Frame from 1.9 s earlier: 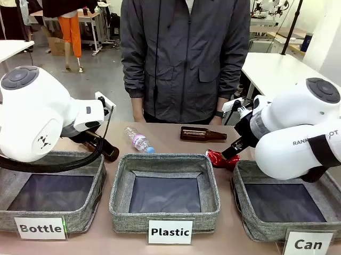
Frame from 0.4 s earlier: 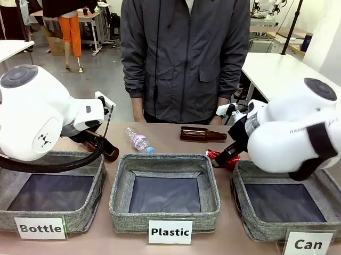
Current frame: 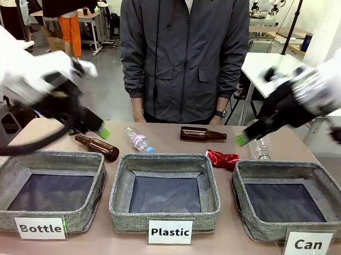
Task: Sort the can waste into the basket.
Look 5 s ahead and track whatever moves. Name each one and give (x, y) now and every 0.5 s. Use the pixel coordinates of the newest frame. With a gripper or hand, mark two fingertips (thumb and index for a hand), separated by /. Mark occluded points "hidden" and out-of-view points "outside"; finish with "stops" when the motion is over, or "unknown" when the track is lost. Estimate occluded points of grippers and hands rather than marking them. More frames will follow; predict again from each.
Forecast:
small plastic bottle with pink label and blue cap: (139, 140) (139, 140) (139, 140) (139, 140) (139, 140) (148, 118) (157, 96) (165, 71) (149, 127) (151, 191) (146, 193)
left gripper: (107, 136)/(102, 135) outside outside outside outside outside outside (15, 92)/(4, 100) (40, 108)/(35, 97) (6, 100)/(4, 82) (27, 106)/(27, 88)
hand on the left: (146, 126)/(141, 131) (145, 126)/(141, 131) (146, 126)/(141, 131) (147, 125)/(142, 131) (149, 124)/(143, 130) (152, 105)/(154, 114) (156, 85)/(165, 98) (158, 64)/(176, 76) (150, 114)/(142, 135) (151, 181)/(142, 194) (145, 160)/(138, 171)

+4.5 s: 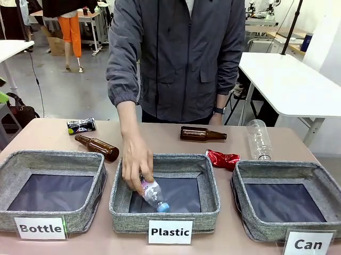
small plastic bottle with pink label and blue cap: (151, 191) (146, 193) (142, 195) (138, 196) stops
brown glass bottle: (202, 134) (202, 134) (202, 134) (202, 134) (202, 134) (202, 134) (202, 134) (200, 124) (192, 83) (166, 94) (139, 105)
black Pepsi can: (81, 126) (81, 126) (81, 126) (81, 126) (81, 126) (81, 126) (81, 126) (82, 125) (79, 121) (57, 121) (36, 121)
left gripper: (6, 100)/(4, 82) (27, 106)/(27, 88) (47, 112)/(51, 94) (65, 118)/(71, 102) (76, 126)/(80, 113) (80, 130)/(84, 118) (83, 132)/(85, 121) (84, 130)/(85, 120) (83, 125)/(83, 116) (60, 126)/(58, 116) (37, 127)/(32, 115)
hand on the left: (151, 181)/(142, 194) (145, 160)/(138, 171) (140, 140)/(134, 148) (135, 124)/(131, 130) (136, 123)/(131, 130) (142, 123)/(137, 130) (149, 123)/(144, 129) (148, 123)/(142, 130) (147, 123)/(141, 130) (141, 120)/(130, 130) (136, 116)/(120, 130)
hand on the right: (209, 125)/(214, 131) (206, 125)/(211, 131) (203, 125)/(208, 132) (200, 125)/(205, 132) (201, 125)/(206, 132) (197, 117)/(197, 125) (202, 125)/(186, 120) (195, 122)/(203, 128) (200, 72)/(180, 81) (205, 91)/(193, 99) (209, 110)/(206, 116)

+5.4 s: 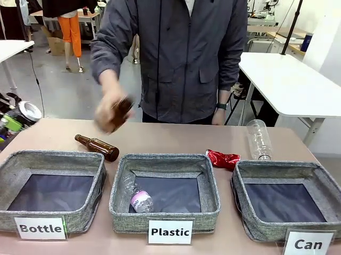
brown glass bottle: (118, 114) (63, 183) (46, 194) (40, 192) stops
brown glass bottle: (98, 148) (98, 148) (98, 148) (98, 148) (98, 148) (98, 148) (98, 148) (98, 148) (98, 148) (150, 118) (177, 77)
black Pepsi can: (18, 122) hidden hidden hidden hidden (76, 68) (175, 93) (223, 121) (271, 149) (278, 163) (266, 190)
left gripper: (19, 128)/(12, 115) outside outside outside outside (81, 74)/(78, 63) (182, 98)/(178, 86) (230, 127)/(226, 115) (279, 156)/(273, 144) (285, 171)/(281, 157) (287, 171)/(280, 153)
hand on the left: (132, 113)/(111, 130) (74, 178)/(52, 193) (98, 154)/(84, 162) (132, 118)/(127, 120) (132, 123)/(128, 129) (134, 125)/(129, 130) (133, 125)/(128, 132) (120, 133)/(113, 141) (107, 140)/(98, 151) (155, 113)/(147, 127) (173, 70)/(179, 84)
hand on the right: (213, 125)/(217, 130) (210, 123)/(214, 127) (205, 124)/(209, 129) (199, 125)/(204, 131) (199, 126)/(204, 131) (201, 126)/(206, 132) (202, 126)/(207, 132) (205, 126)/(210, 132) stops

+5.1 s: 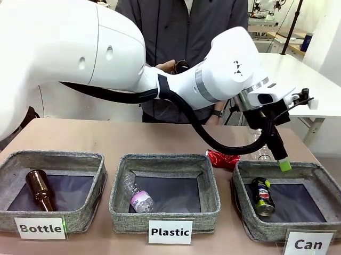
brown glass bottle: (180, 68) (139, 103) (99, 146) (69, 186) (69, 189) stops
left gripper: (287, 170)/(280, 152) (266, 143)/(261, 128) (261, 135)/(256, 122) (266, 139)/(260, 125) (265, 139)/(259, 125) (259, 131)/(253, 119) (221, 117)/(217, 110) (142, 99)/(140, 104) (62, 82)/(64, 98) (39, 97)/(48, 116) (26, 106)/(38, 127)
right gripper: outside outside outside outside outside outside outside outside (340, 126)/(336, 154) (333, 124)/(323, 153) (329, 122)/(316, 152)
hand on the left: (174, 62)/(184, 74) (140, 95)/(135, 110) (106, 141)/(91, 155) (87, 173)/(67, 184) (123, 119)/(114, 125) (137, 111)/(132, 116) (138, 124)/(133, 130) (143, 124)/(138, 130) (148, 124)/(143, 130) stops
hand on the right: (206, 126)/(212, 132) (207, 126)/(212, 132) (207, 124)/(211, 130) (206, 122)/(210, 127) (204, 125)/(209, 130) (201, 126)/(206, 132) (201, 126)/(205, 132) (204, 126)/(208, 132) (207, 125)/(212, 132) (206, 117)/(208, 122) (215, 120)/(220, 123)

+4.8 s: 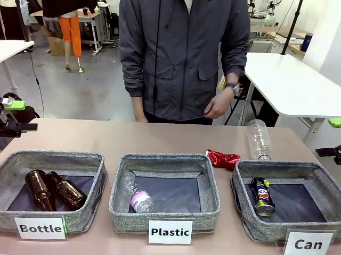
large clear plastic bottle: (259, 140) (259, 140) (254, 135) (230, 110) (207, 67) (192, 112) (173, 179) (170, 191) stops
right gripper: (329, 122)/(316, 152) (329, 122)/(316, 152) (325, 121)/(313, 150) (307, 113)/(300, 139) (317, 112)/(310, 138) (318, 113)/(311, 140) (318, 114)/(311, 140) (318, 114)/(311, 140) (318, 114)/(311, 140) (298, 113)/(296, 135) (260, 136)/(263, 138)
hand on the left: (148, 124)/(143, 131) (147, 124)/(142, 131) (146, 124)/(141, 131) (145, 124)/(140, 131) (145, 124)/(141, 131) (145, 124)/(140, 131) (144, 123)/(139, 129) (141, 124)/(136, 130) (138, 124)/(133, 131) (134, 124)/(129, 131) (133, 124)/(128, 130)
hand on the right: (205, 112)/(206, 117) (229, 132)/(240, 132) (248, 143)/(261, 140) (246, 119)/(226, 122) (224, 68)/(191, 74) (196, 98)/(194, 127) (166, 162)/(174, 181) (178, 148)/(184, 159) (200, 114)/(202, 119) (203, 126)/(207, 132) (202, 126)/(207, 132)

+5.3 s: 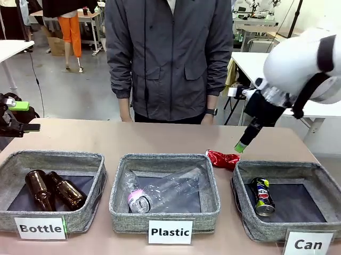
crushed red can: (223, 160) (223, 160) (223, 160) (223, 160) (223, 160) (223, 160) (225, 157) (237, 142) (248, 127) (268, 147) (289, 166)
right gripper: (237, 150)/(242, 139) (233, 150)/(238, 137) (224, 153)/(226, 136) (220, 167)/(220, 150) (220, 170)/(221, 153) (219, 169)/(221, 154) (220, 166)/(224, 153) (231, 151)/(236, 138) (242, 137)/(249, 123) (266, 154)/(266, 139) (290, 172)/(283, 155)
hand on the left: (133, 124)/(128, 130) (145, 124)/(141, 131) stops
hand on the right: (201, 126)/(206, 132) (212, 126)/(217, 132) stops

